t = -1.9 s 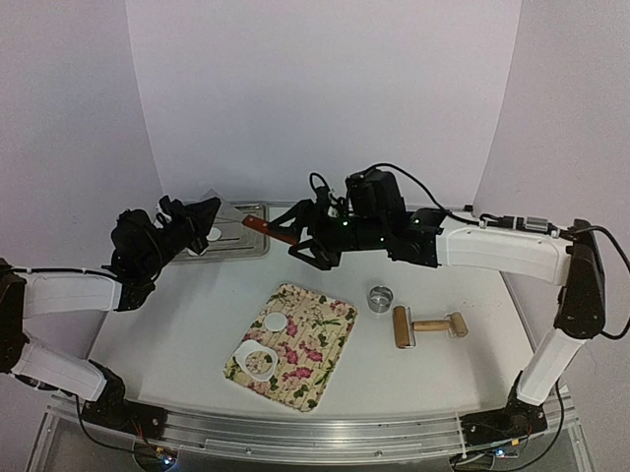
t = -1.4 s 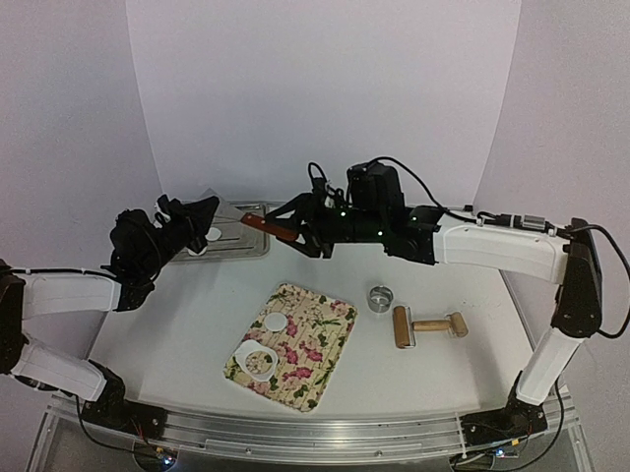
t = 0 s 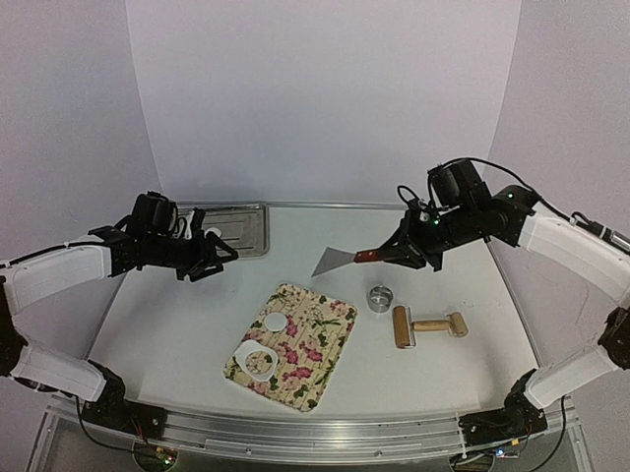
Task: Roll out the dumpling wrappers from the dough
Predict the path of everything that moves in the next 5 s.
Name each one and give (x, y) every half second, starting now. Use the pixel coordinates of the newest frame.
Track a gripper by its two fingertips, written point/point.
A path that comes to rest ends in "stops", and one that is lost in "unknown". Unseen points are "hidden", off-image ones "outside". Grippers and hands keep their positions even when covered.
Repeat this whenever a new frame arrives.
metal scraper with red-brown handle: (351, 259) (344, 284) (336, 310) (331, 321) (327, 321) (323, 321) (320, 322) (316, 320) (313, 320) stops
round white dumpling wrapper: (276, 322) (276, 322) (276, 322) (275, 322) (274, 322) (274, 322) (271, 320) (268, 317) (265, 315) stops
left gripper: (223, 268)/(238, 256) (240, 291)/(250, 282) (257, 314)/(262, 309) (262, 321)/(265, 318) (258, 319)/(261, 316) (257, 326)/(259, 323) stops
right gripper: (377, 258)/(377, 252) (371, 282)/(371, 276) (366, 306)/(365, 301) (361, 316)/(360, 311) (358, 316)/(358, 311) (355, 317)/(355, 311) (351, 318)/(351, 312) (348, 319)/(348, 313) stops

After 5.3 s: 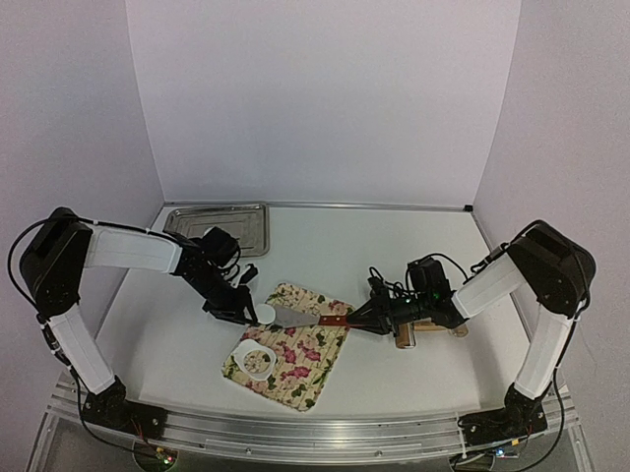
metal scraper with red-brown handle: (311, 319) (311, 319) (311, 319) (311, 319) (311, 319) (312, 317) (310, 297) (300, 253) (287, 226) (276, 226) (269, 227)
round white dumpling wrapper: (264, 314) (264, 314) (269, 313) (273, 314) (275, 316) (276, 314) (273, 292) (265, 247) (256, 220) (250, 223) (246, 227)
left gripper: (254, 324)/(257, 321) (264, 311)/(267, 308) (273, 307)/(276, 304) (279, 304)/(281, 301) (279, 303)/(281, 300) (268, 282)/(271, 278) (237, 258)/(240, 254) (201, 253)/(203, 249) (187, 259)/(190, 256) (186, 267)/(188, 264) (184, 271)/(187, 267)
right gripper: (346, 322)/(346, 317) (346, 322)/(346, 317) (346, 322)/(346, 317) (346, 322)/(346, 317) (346, 322)/(346, 317) (349, 320)/(349, 316) (349, 303)/(349, 298) (339, 262)/(339, 256) (321, 235)/(321, 229) (303, 232)/(303, 227) (291, 231)/(291, 226)

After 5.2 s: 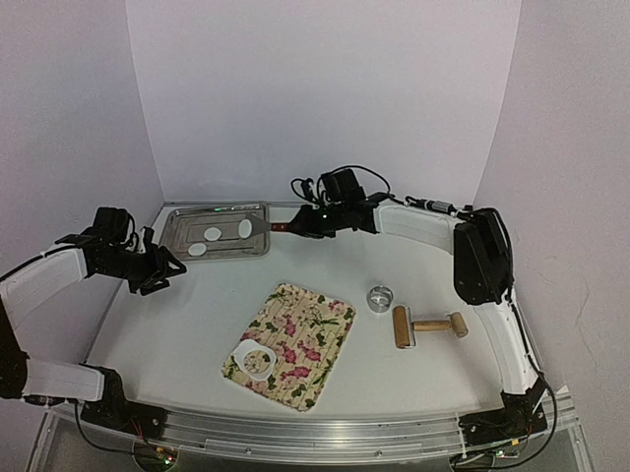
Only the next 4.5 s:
metal scraper with red-brown handle: (267, 227) (268, 233) (279, 210) (341, 202) (364, 227) (367, 257) (372, 264) (374, 270) stops
round white dumpling wrapper: (245, 229) (247, 238) (249, 243) stops
left gripper: (184, 272)/(187, 268) (184, 272)/(187, 268) (183, 274)/(185, 270) (176, 271)/(178, 268) (170, 269)/(172, 265) (167, 267)/(169, 263) (166, 266)/(167, 262) (166, 270)/(168, 266) (162, 260)/(164, 256) (140, 228)/(138, 223)
right gripper: (287, 230)/(287, 225) (283, 234)/(283, 228) (288, 213)/(289, 208) (353, 206)/(354, 201) (384, 228)/(384, 223) (394, 255)/(393, 249) (402, 265)/(398, 258) (431, 274)/(410, 264) (466, 257)/(442, 248) (492, 267)/(489, 243)

